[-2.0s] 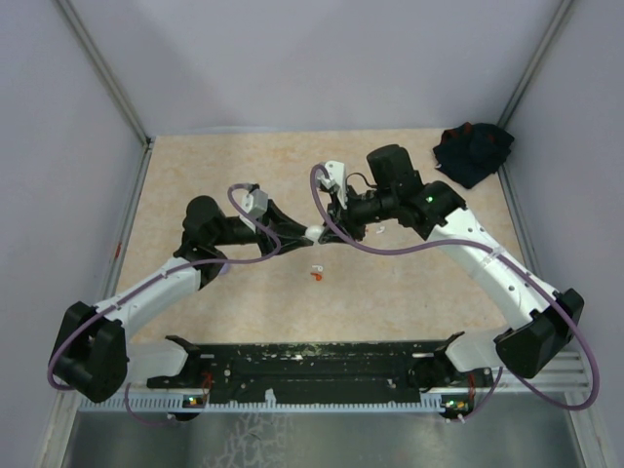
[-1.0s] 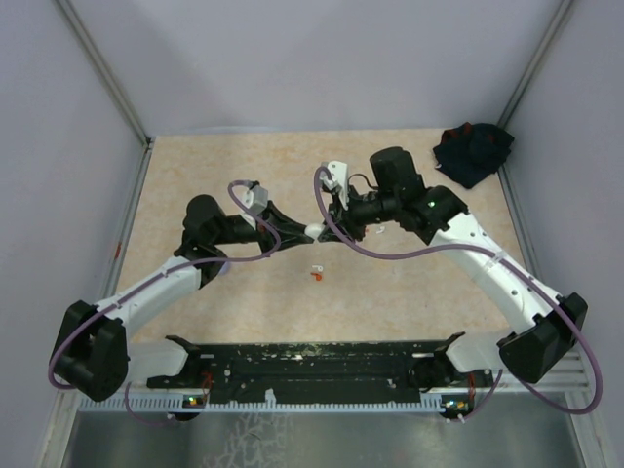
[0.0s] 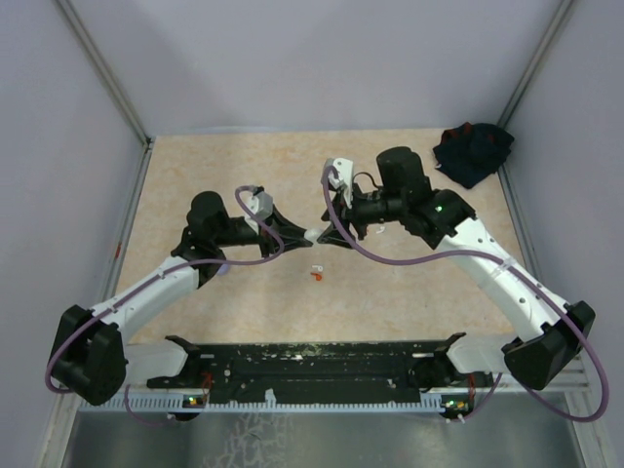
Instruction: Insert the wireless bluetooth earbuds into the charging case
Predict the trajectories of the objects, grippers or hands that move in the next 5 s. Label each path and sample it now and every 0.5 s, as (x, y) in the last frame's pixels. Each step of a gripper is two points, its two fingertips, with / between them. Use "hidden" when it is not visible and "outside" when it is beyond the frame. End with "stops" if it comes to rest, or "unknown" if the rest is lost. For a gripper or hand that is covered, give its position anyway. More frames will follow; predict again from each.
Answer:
white charging case: (313, 236) (314, 235) (313, 236) (316, 237) (316, 229) (291, 211) (269, 201) (262, 201) stops
robot's left gripper: (312, 239)/(312, 240) (312, 239)/(312, 241) (312, 240)/(312, 242) (312, 242)/(312, 245) (311, 234)/(312, 237) (297, 217)/(299, 219) (264, 208)/(265, 209) stops
robot's right gripper: (317, 239)/(320, 219) (317, 240)/(321, 221) (319, 236)/(323, 219) (322, 226)/(328, 208) (325, 224)/(333, 206) (334, 245)/(345, 232) (323, 260)/(334, 251) (315, 262)/(324, 255) (318, 269)/(327, 261) (332, 260)/(341, 253) (325, 255)/(335, 248)

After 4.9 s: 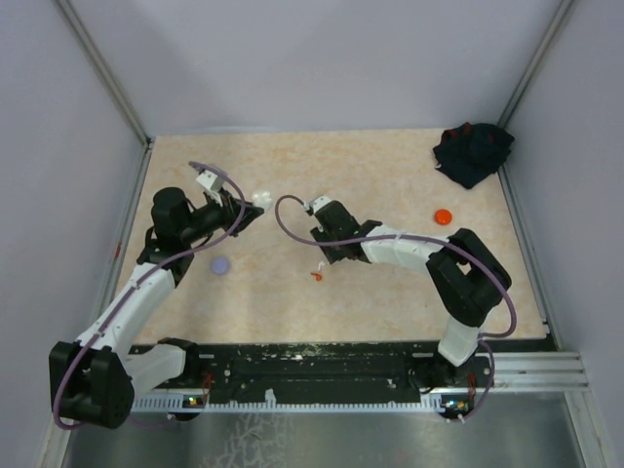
white charging case: (261, 200) (262, 200) (263, 200) (263, 200) (262, 200) (262, 200) (263, 201) (265, 203) (270, 209) (271, 216) (272, 226)
white earbud: (321, 265) hidden hidden hidden hidden hidden hidden hidden hidden hidden (268, 218)
robot's left gripper: (259, 207)/(261, 208) (260, 207)/(261, 208) (261, 208)/(262, 209) (260, 208)/(262, 209) (260, 208)/(262, 209) (260, 208)/(262, 209) (261, 208)/(262, 209) (262, 210)/(264, 211) (267, 218)/(268, 219) (268, 223)/(269, 225) (270, 231)/(271, 234)
robot's right gripper: (329, 253)/(338, 247) (315, 263)/(327, 254) (322, 266)/(335, 257) (327, 263)/(338, 255) (322, 260)/(330, 256) (319, 263)/(326, 259) (321, 262)/(328, 259) (321, 259)/(326, 257) (310, 226)/(314, 224) (293, 210)/(296, 207) (266, 218)/(269, 214)

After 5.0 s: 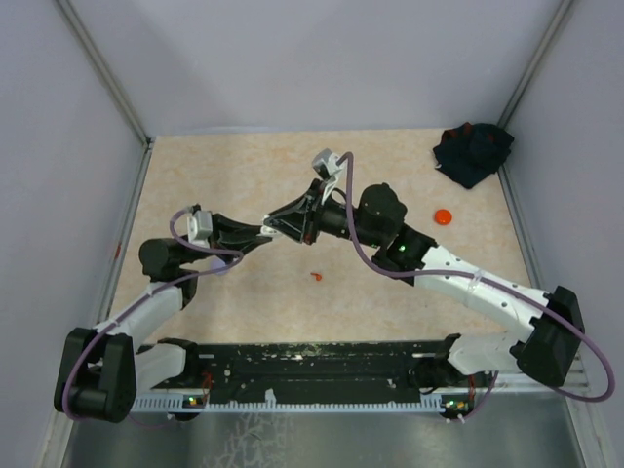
white earbud: (267, 219) (265, 224) (263, 230) (263, 232) (265, 233) (266, 233) (267, 234) (268, 233) (269, 232) hidden hidden
robot's right gripper: (265, 219)/(268, 215) (259, 232)/(261, 229) (260, 233)/(262, 230) (265, 232)/(267, 230) (270, 231)/(273, 229) (267, 231)/(273, 226) (264, 223)/(271, 217) (268, 232)/(276, 226) (271, 236)/(279, 229) (263, 232)/(271, 225) (270, 232)/(278, 225)

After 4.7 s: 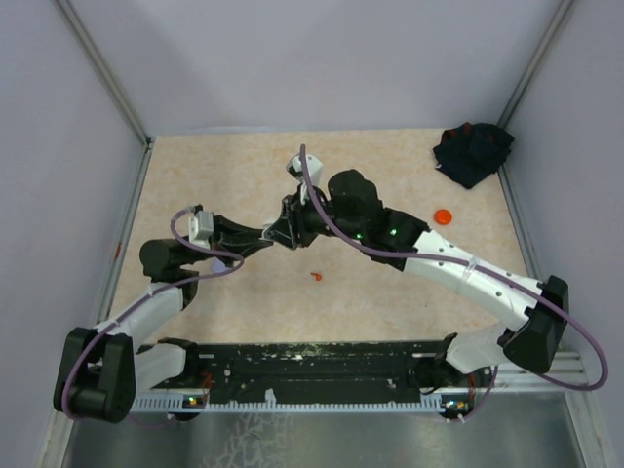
white charging case: (272, 230) (273, 229) (273, 230) (274, 234) (275, 240) (275, 243) (275, 241) (275, 237) (276, 231) (275, 220) (272, 215)
white earbud: hidden (270, 233) (270, 234) hidden hidden hidden hidden hidden hidden (272, 224) (269, 218)
robot's left gripper: (272, 236)/(272, 239) (271, 234)/(272, 236) (273, 235)/(273, 238) (273, 238)/(274, 240) (276, 245)/(276, 248) (277, 249)/(277, 252) (277, 245)/(277, 247) (276, 242)/(277, 245) (276, 238)/(276, 241) (272, 225)/(273, 227) (270, 222)/(271, 224)
robot's right gripper: (265, 234)/(272, 227) (274, 232)/(282, 225) (272, 234)/(280, 228) (271, 236)/(278, 230) (267, 241)/(273, 234) (263, 246)/(268, 238) (268, 240)/(274, 234) (269, 238)/(276, 231) (279, 223)/(289, 213) (341, 218)/(358, 212) (375, 235)/(394, 235)

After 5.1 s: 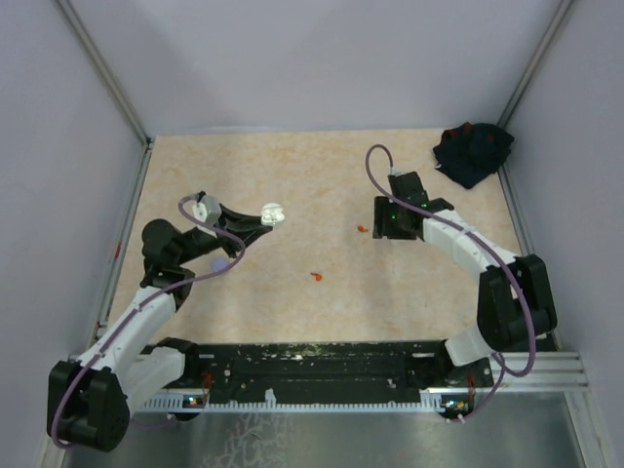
white charging case: (272, 214) (270, 213) (271, 213) (273, 214) (274, 214) (274, 214) (283, 221) (292, 226) (296, 226) hidden hidden
white earbud: (269, 217) (267, 216) (268, 215) (270, 217) (271, 217) (271, 217) (280, 224) hidden hidden hidden hidden
robot's left gripper: (269, 222)/(270, 224) (266, 219)/(267, 221) (267, 220)/(268, 222) (269, 221)/(270, 223) (269, 221)/(270, 223) (270, 221)/(271, 223) (278, 226)/(278, 229) (300, 236)/(300, 238) (305, 231)/(306, 234) stops
robot's right gripper: (374, 235)/(394, 236) (378, 224)/(390, 224) (380, 228)/(389, 228) (378, 227)/(385, 227) (377, 228)/(385, 228) (380, 233)/(384, 233) (377, 226)/(382, 225) (360, 211)/(365, 209) (332, 210)/(337, 206) (313, 216)/(317, 212) (314, 215)/(318, 211)

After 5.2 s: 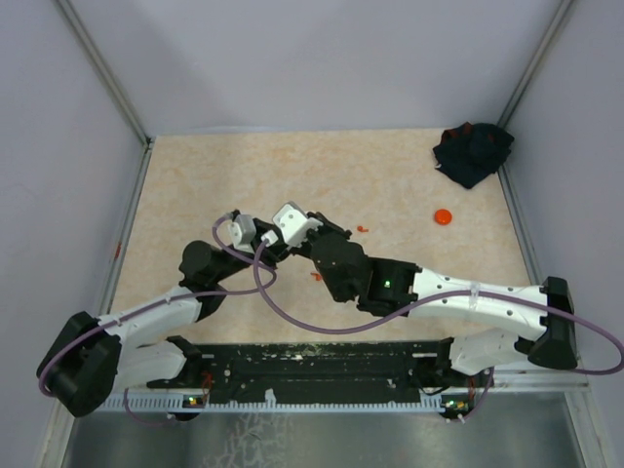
white charging case: hidden hidden hidden hidden hidden (304, 237) (304, 235) hidden (306, 240) (308, 248) (309, 254)
robot's left gripper: (308, 230)/(309, 233) (309, 230)/(311, 233) (309, 229)/(310, 232) (310, 232)/(311, 234) (306, 241)/(307, 243) (302, 241)/(303, 243) (303, 243)/(304, 245) (304, 243)/(306, 245) (305, 245)/(306, 248) (308, 252)/(308, 255) (306, 262)/(307, 264)
robot's right gripper: (312, 217)/(316, 212) (311, 220)/(315, 216) (306, 224)/(312, 218) (303, 228)/(314, 218) (311, 223)/(334, 206) (307, 243)/(330, 224) (306, 241)/(330, 223) (308, 239)/(332, 221) (320, 240)/(344, 222) (326, 236)/(350, 219) (317, 245)/(336, 225)

